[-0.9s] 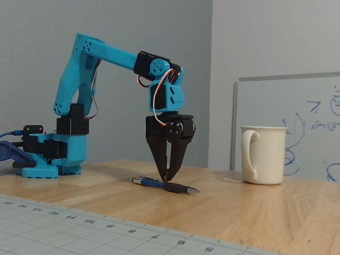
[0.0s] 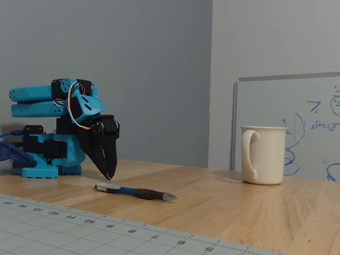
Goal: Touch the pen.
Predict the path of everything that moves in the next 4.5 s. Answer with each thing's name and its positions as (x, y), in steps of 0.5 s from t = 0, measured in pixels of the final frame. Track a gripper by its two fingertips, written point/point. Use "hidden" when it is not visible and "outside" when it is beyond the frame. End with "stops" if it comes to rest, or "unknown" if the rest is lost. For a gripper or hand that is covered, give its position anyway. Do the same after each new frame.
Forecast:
black robot gripper: (109, 180)/(111, 178) (122, 164)/(125, 162) (136, 148)/(138, 146) (157, 166)/(159, 165) (156, 194)/(158, 193) (156, 195)/(158, 194) (154, 182)/(156, 181) (146, 184)/(148, 183) (142, 187)/(144, 185) (140, 189)/(141, 187)

